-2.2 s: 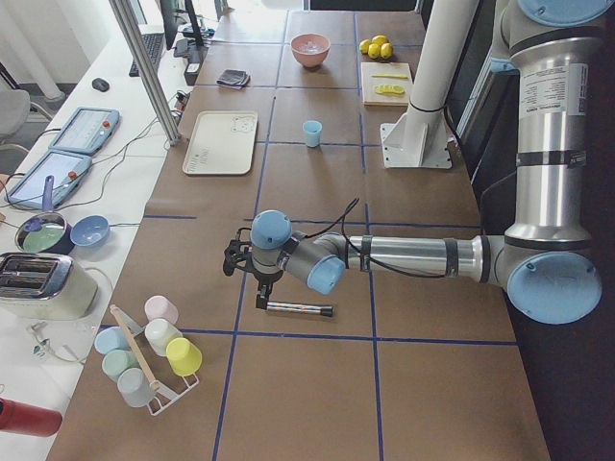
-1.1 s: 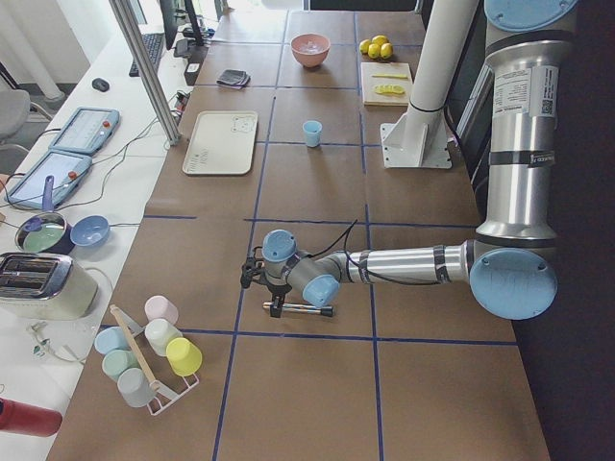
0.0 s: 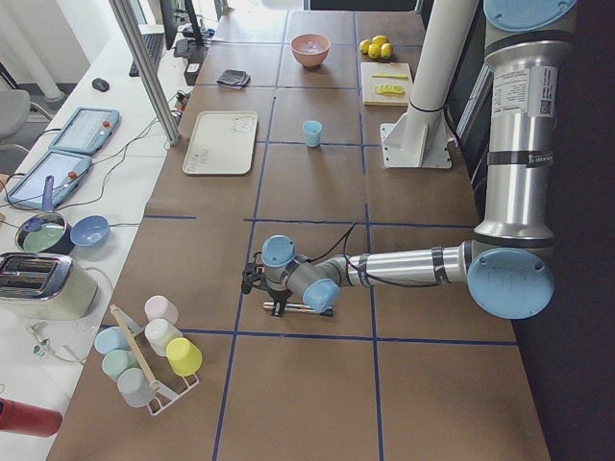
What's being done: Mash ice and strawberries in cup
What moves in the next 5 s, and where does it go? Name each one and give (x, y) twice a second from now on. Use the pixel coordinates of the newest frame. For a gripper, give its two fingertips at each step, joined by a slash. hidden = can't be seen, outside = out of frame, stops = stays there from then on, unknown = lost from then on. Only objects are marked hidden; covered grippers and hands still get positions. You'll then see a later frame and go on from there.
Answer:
steel muddler with black tip: (298, 308) (283, 287) (271, 251) (264, 183) (268, 135) (289, 117) (310, 100) (315, 104) (315, 110) (314, 113) (305, 100)
robot's left gripper: (282, 313)/(284, 300) (276, 301)/(279, 293) (246, 239)/(253, 234) (241, 162)/(248, 159) (264, 108)/(272, 107) (293, 76)/(301, 77) (311, 82)/(319, 82) (315, 88)/(322, 88) (315, 95)/(322, 95) (315, 98)/(322, 97) (308, 85)/(315, 84)

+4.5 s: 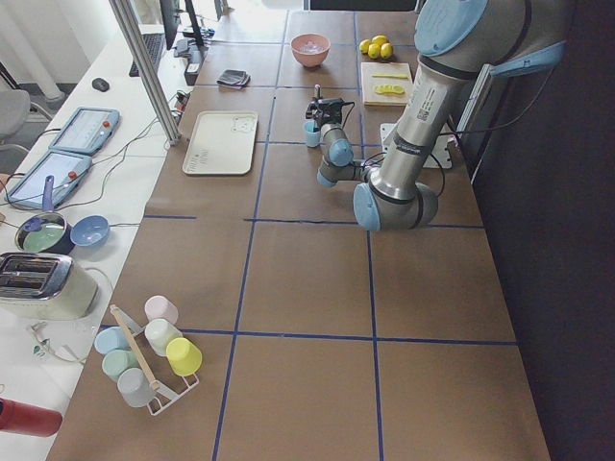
steel muddler with black tip: (315, 114) (305, 101) (296, 89) (286, 76) (269, 107) (263, 161) (260, 218) (271, 249) (285, 276) (298, 302) (301, 310)
robot's left gripper: (315, 98)/(322, 97) (309, 86)/(316, 86) (295, 63)/(302, 62) (280, 59)/(287, 59) (259, 92)/(266, 91) (243, 144)/(249, 141) (238, 210)/(243, 205) (257, 277)/(260, 269) (266, 312)/(268, 304) (282, 310)/(284, 302) (285, 315)/(289, 299)

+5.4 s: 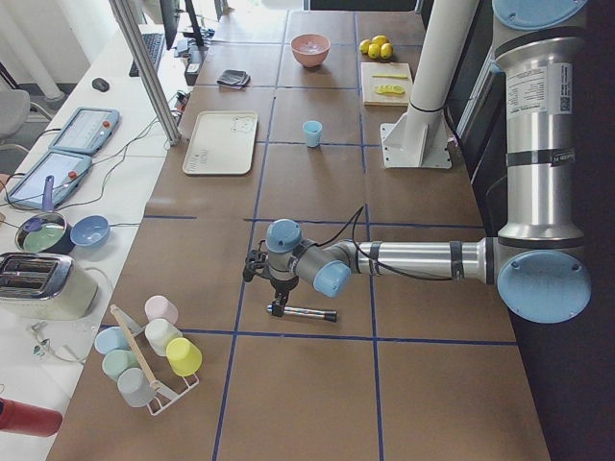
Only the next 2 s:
robot's left gripper: (281, 313)/(289, 286) (268, 323)/(279, 290) (271, 340)/(281, 305) (270, 344)/(281, 308) (285, 342)/(294, 306)

